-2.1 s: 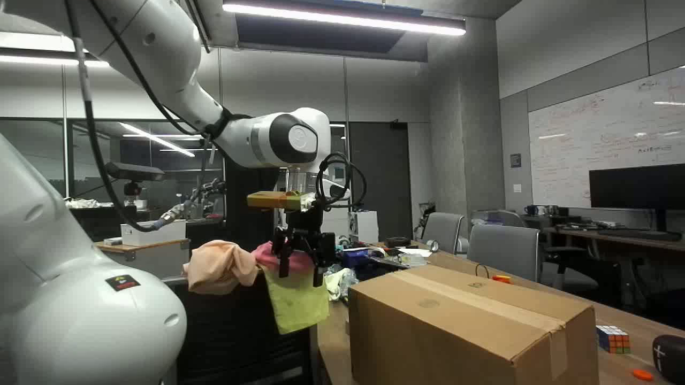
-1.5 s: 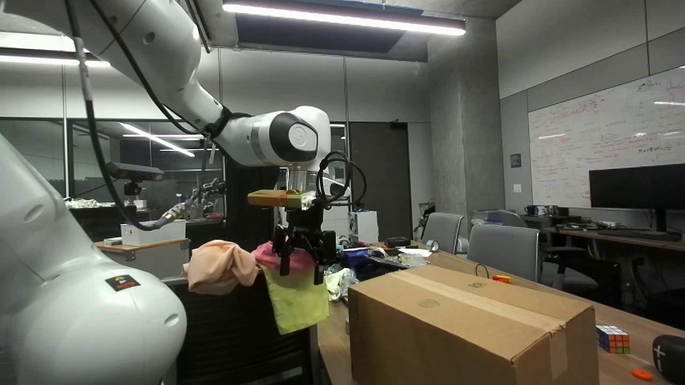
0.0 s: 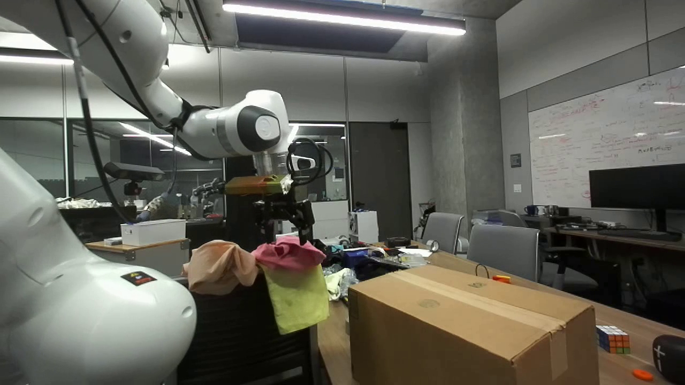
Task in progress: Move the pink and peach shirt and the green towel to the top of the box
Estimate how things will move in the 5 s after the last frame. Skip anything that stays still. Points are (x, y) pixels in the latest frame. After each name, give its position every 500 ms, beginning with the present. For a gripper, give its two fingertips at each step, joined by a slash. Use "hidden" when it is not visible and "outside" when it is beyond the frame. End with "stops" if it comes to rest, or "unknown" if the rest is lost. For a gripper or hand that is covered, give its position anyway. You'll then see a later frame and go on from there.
pink shirt: (289, 255) (289, 255) (289, 255) (289, 255) (289, 255) (289, 255) (288, 252) (288, 244) (292, 231) (295, 218) (305, 211)
gripper: (303, 243)/(272, 243) (294, 231)/(264, 232) (288, 235)/(258, 236) (293, 235)/(264, 237) (309, 239)/(282, 243) (307, 242)/(289, 245) (300, 244)/(298, 244) (297, 225)/(295, 226) (295, 205)/(294, 205) (295, 178)/(294, 178) (304, 127)/(303, 127)

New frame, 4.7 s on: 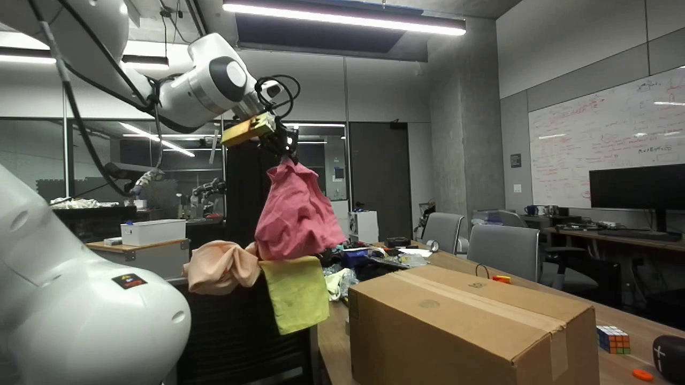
pink shirt: (296, 214) (309, 210) (354, 227) (398, 253) (412, 273) (435, 273) (426, 274) (413, 267) (413, 264) (412, 268) (413, 288)
gripper: (296, 162)/(295, 162) (310, 116)/(309, 116) (351, 117)/(350, 118) (402, 144)/(401, 145) (426, 162)/(425, 163) (443, 158)/(442, 159) (430, 166)/(430, 166) (426, 166)/(425, 167) (431, 164)/(430, 165) (429, 167)/(429, 168) (431, 174)/(426, 179)

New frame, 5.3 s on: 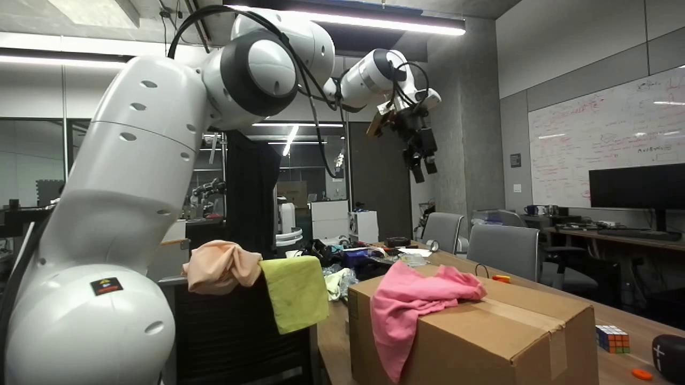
gripper: (434, 173)/(422, 182) (413, 187)/(393, 197) (367, 211)/(344, 222) (322, 237)/(296, 248) (286, 245)/(259, 254) (274, 246)/(246, 251) (271, 244)/(242, 247) (270, 229)/(240, 233) (251, 235)/(220, 234) (249, 250)/(217, 248) (247, 261)/(217, 260)

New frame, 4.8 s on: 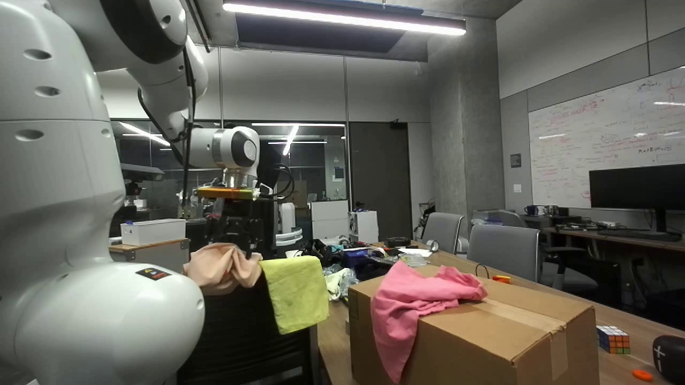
peach shirt: (222, 268) (222, 269) (223, 269) (225, 261) (230, 243) (242, 228) (258, 217) (283, 204) (318, 203) (356, 227) (368, 252)
gripper: (248, 257)/(216, 256) (242, 264)/(223, 264) (237, 262)/(233, 263) (238, 243)/(234, 243) (245, 214)/(242, 214) (257, 188)/(254, 189) (272, 177)/(268, 178) (292, 154)/(289, 155) (328, 143)/(325, 144) (368, 169)/(366, 170) (390, 202)/(387, 203)

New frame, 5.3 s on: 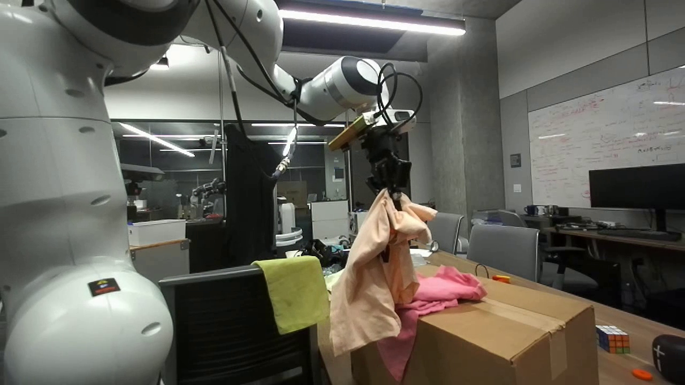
peach shirt: (377, 269) (387, 245) (404, 248) (419, 267) (425, 290) stops
gripper: (399, 211)/(395, 213) (406, 189)/(403, 190) (418, 175)/(416, 176) (424, 183)/(416, 186) (423, 182)/(403, 190) (378, 199)/(354, 211) (336, 219)/(312, 232) (321, 236)/(299, 243) (308, 250)/(285, 253) (295, 258)/(272, 258) (295, 264)/(271, 263)

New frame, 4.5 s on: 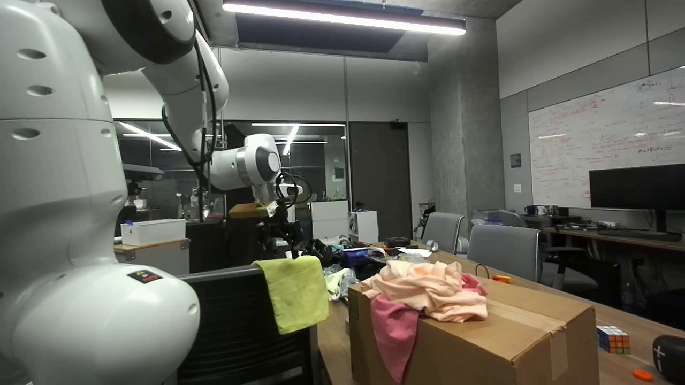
green towel: (295, 293) (295, 292) (294, 292) (293, 289) (297, 263) (300, 237) (314, 215) (357, 204) (402, 195) (431, 194) (436, 192)
gripper: (295, 257)/(272, 257) (295, 264)/(271, 263) (292, 265)/(276, 265) (291, 266)/(289, 266) (291, 262)/(289, 262) (291, 224)/(289, 225) (301, 186)/(299, 186) (334, 175)/(332, 176) (395, 163)/(393, 164) (425, 161)/(423, 163) (428, 157)/(426, 159)

